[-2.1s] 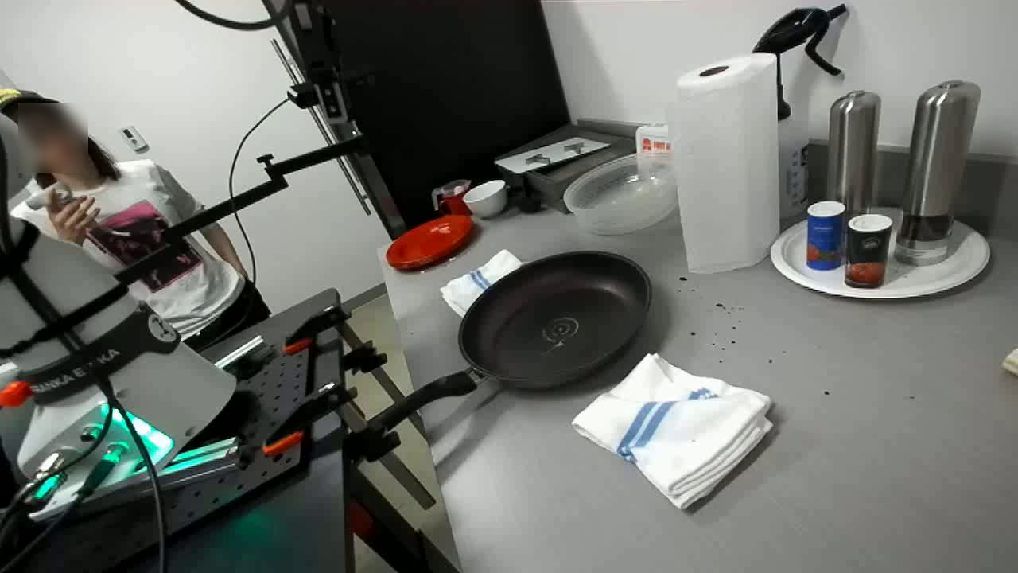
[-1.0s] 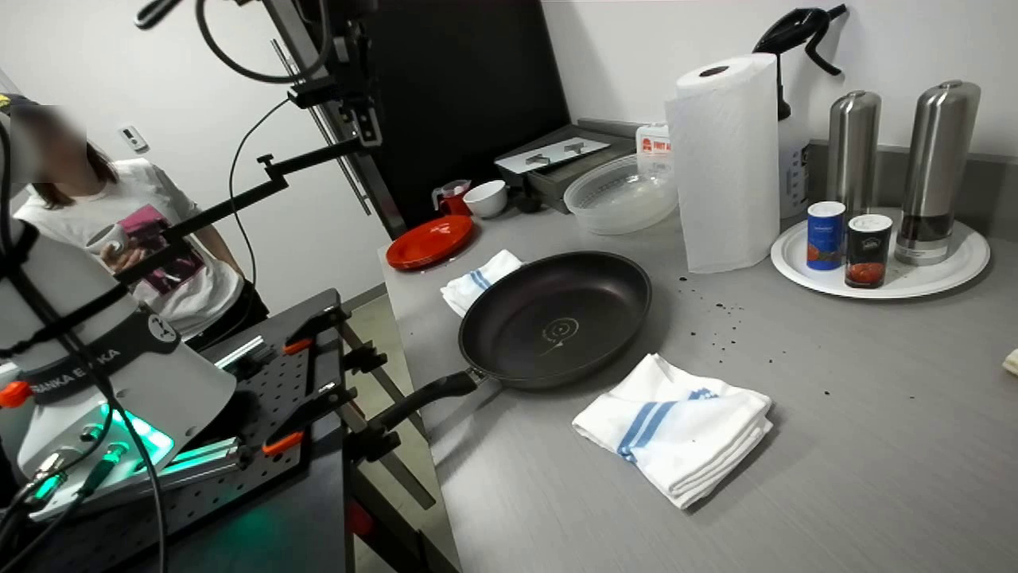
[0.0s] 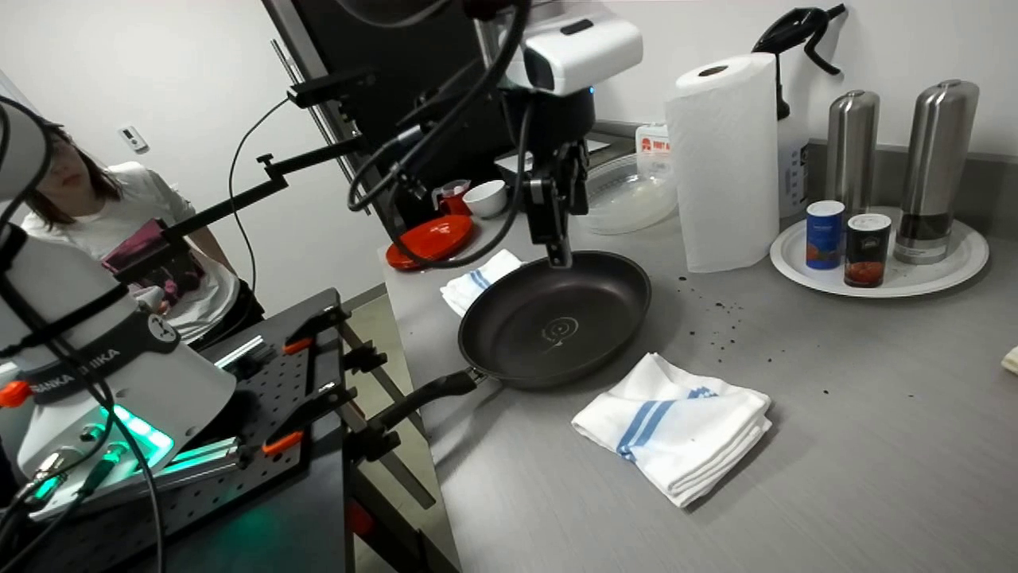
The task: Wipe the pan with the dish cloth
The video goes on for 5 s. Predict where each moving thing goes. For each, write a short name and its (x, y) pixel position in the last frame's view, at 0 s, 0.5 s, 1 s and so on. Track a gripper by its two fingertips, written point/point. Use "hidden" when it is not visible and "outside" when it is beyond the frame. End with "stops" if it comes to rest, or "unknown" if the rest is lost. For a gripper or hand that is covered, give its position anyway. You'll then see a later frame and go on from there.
white dish cloth with blue stripes: (674, 428) (674, 428) (674, 428) (674, 428) (674, 428) (675, 428) (680, 424) (686, 419) (693, 417) (707, 414) (701, 376)
gripper: (565, 268)/(582, 220) (615, 331)/(631, 281) (654, 382)/(670, 329) (664, 413)/(680, 359) (644, 440)/(665, 386) (637, 444)/(657, 393) (654, 428)/(665, 397) (663, 418)/(665, 410) (664, 417)/(666, 410) (677, 413)/(680, 406) (695, 376)/(698, 370)

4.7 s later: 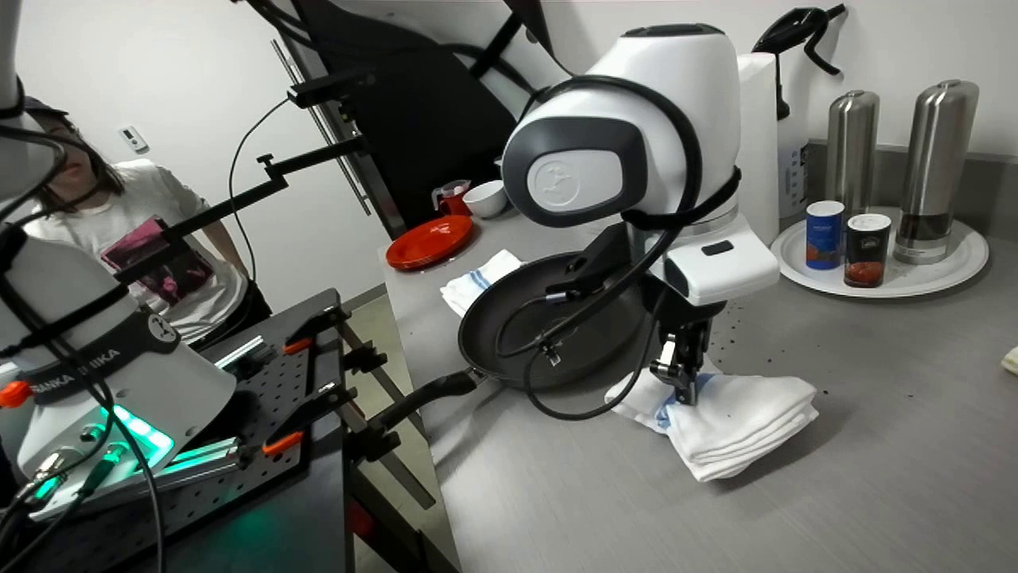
white dish cloth with blue stripes: (714, 412) (690, 345) (624, 285) (554, 274) (536, 294) (548, 316) (586, 328) (600, 332) (597, 331) (594, 330) (579, 321)
gripper: (687, 402)/(690, 396) (686, 345)/(689, 338) (601, 276)/(603, 271) (533, 272)/(534, 268) (524, 298)/(525, 295) (541, 321)/(541, 318) (591, 344)/(591, 340) (605, 357)/(605, 354) (600, 357)/(600, 353) (590, 345)/(590, 341) (575, 330)/(575, 326)

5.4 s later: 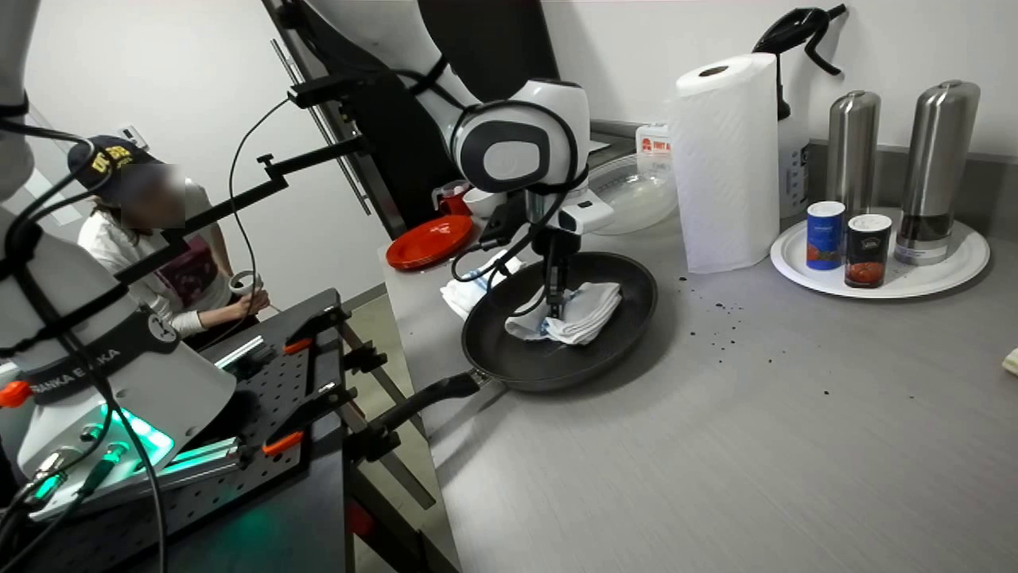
white dish cloth with blue stripes: (565, 312) (536, 303) (530, 298) (526, 292) (530, 269) (556, 250) (586, 291) (598, 352) (631, 394) (667, 427) (675, 439)
gripper: (557, 320)/(557, 316) (531, 311)/(532, 308) (524, 308)/(525, 304) (514, 293)/(516, 289) (520, 264)/(521, 260) (538, 244)/(541, 239) (569, 286)/(572, 280) (569, 350)/(573, 344) (609, 388)/(613, 382) (642, 413)/(646, 406) (644, 431)/(651, 420)

